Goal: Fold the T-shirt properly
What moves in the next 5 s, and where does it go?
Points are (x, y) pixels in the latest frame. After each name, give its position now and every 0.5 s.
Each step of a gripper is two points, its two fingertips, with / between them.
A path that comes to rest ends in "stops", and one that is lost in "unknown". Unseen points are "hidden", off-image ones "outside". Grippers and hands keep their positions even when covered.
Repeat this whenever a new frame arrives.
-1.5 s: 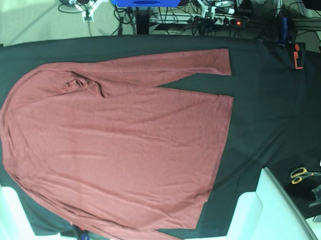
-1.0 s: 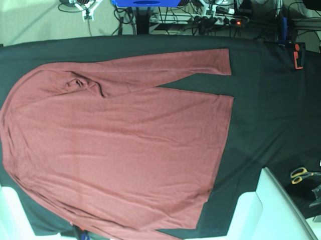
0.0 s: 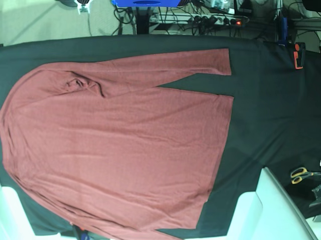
robot's left gripper: outside outside (255, 45)/(254, 45) (253, 44)/(243, 45) (250, 52)/(240, 55) (231, 54)/(221, 56) (225, 57)/(215, 59) (219, 59)/(218, 59) (217, 60)/(216, 60) (216, 61)/(216, 61) (211, 66)/(210, 66)
robot's right gripper: outside (56, 10)/(56, 10) (52, 63)/(51, 63) (39, 88)/(22, 78) (47, 80)/(31, 72) (48, 81)/(32, 74) (48, 83)/(31, 76) (32, 85)/(21, 73) (26, 85)/(20, 76) (25, 84)/(23, 81) (22, 84)/(21, 84)

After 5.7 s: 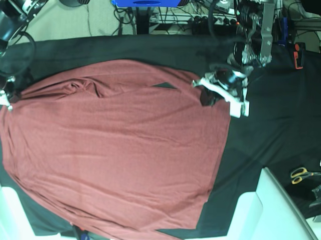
red long-sleeved T-shirt: (114, 146) (114, 150) (113, 153) stops
robot's left gripper: (206, 104)/(205, 104) (212, 132)/(212, 132) (213, 133)/(212, 134) (229, 143)/(228, 143) (217, 148)/(217, 149) (215, 151)/(214, 151) (227, 164)/(216, 167) (237, 103)/(226, 105) (237, 90)/(227, 94) (240, 85)/(231, 90) (245, 88)/(236, 100)
robot's right gripper: (14, 103)/(14, 102) (17, 113)/(17, 113) (15, 123)/(15, 123) (16, 117)/(16, 117) (21, 130)/(20, 129) (19, 132)/(16, 123) outside (5, 118)/(3, 104) (8, 126)/(8, 112) (12, 115)/(12, 114) (11, 113)/(11, 112)

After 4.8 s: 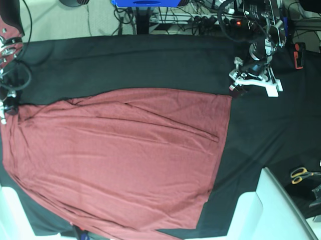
red long-sleeved T-shirt: (114, 155) (114, 155) (114, 155) (114, 155) (113, 155) (113, 146) (114, 134) (112, 133) (110, 135) (110, 137) (109, 141)
robot's left gripper: (244, 90)/(237, 96) (243, 94)/(233, 107) (226, 104)/(219, 113) (221, 109)/(220, 109) (224, 113)/(224, 113) (227, 93)/(227, 94) (237, 77)/(237, 77) (236, 77)/(236, 77) (231, 92)/(231, 93) (229, 96)/(229, 96) (230, 115)/(230, 115)
robot's right gripper: (12, 113)/(12, 113) (11, 113)/(11, 112) (11, 112)/(11, 111) (11, 111)/(11, 111) (3, 110)/(3, 109) outside outside outside (3, 86)/(3, 85) (2, 88)/(2, 87) (0, 93)/(0, 92)

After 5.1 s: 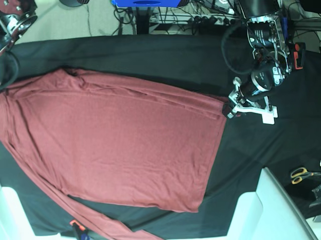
red long-sleeved T-shirt: (109, 142) (109, 149) (109, 151) stops
robot's left gripper: (229, 116)/(229, 116) (228, 126)/(228, 127) (229, 139)/(228, 140) (225, 133)/(224, 133) (226, 143)/(225, 143) (220, 143)/(219, 144) (225, 137)/(215, 150) (249, 151)/(239, 166) (240, 108)/(232, 114) (239, 78)/(239, 78) (239, 77)/(239, 77)
robot's right gripper: outside outside outside (5, 105)/(5, 104) (5, 113)/(5, 112) (4, 113)/(4, 112) (9, 130)/(4, 120) outside outside (39, 99)/(38, 98) (40, 101)/(40, 101)

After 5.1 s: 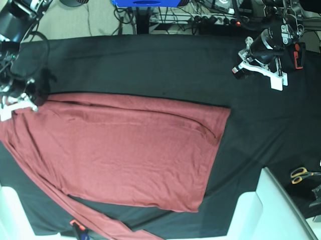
robot's left gripper: (239, 77)/(239, 77) (238, 74)/(238, 74) (238, 75)/(238, 75) (238, 75)/(238, 75) (241, 72)/(241, 72) (240, 72)/(240, 72) (241, 73)/(241, 73) (246, 73)/(236, 79) (259, 72)/(246, 81) (249, 74)/(237, 88) (247, 96)/(235, 113)
robot's right gripper: (40, 105)/(40, 105) (38, 93)/(38, 93) (35, 104)/(35, 104) (45, 100)/(45, 99) (44, 106)/(44, 106) (47, 113)/(47, 113) (11, 120)/(11, 120) (2, 101)/(3, 81) (6, 112)/(9, 98) (7, 111)/(8, 105) (9, 108)/(9, 107)

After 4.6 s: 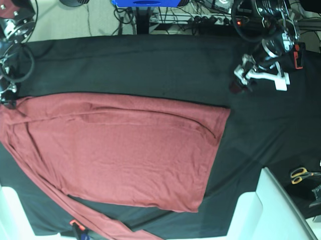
red long-sleeved T-shirt: (109, 152) (109, 152) (109, 152) (109, 152) (109, 152) (109, 150) (112, 140) (114, 130) (115, 122) (116, 116) (117, 110)
robot's left gripper: (249, 76)/(236, 91) (244, 96)/(233, 114) (227, 109)/(215, 127) (226, 109)/(216, 127) (223, 114)/(218, 121) (219, 113)/(219, 114) (225, 100)/(224, 101) (232, 83)/(231, 84) (233, 63)/(232, 64) (239, 57)/(238, 58) (238, 53)/(237, 54)
robot's right gripper: (9, 108)/(10, 107) (9, 108)/(9, 107) (9, 108)/(9, 107) (9, 108)/(9, 107) (7, 107)/(7, 106) (9, 106)/(10, 106) outside outside outside outside (4, 68)/(4, 67)

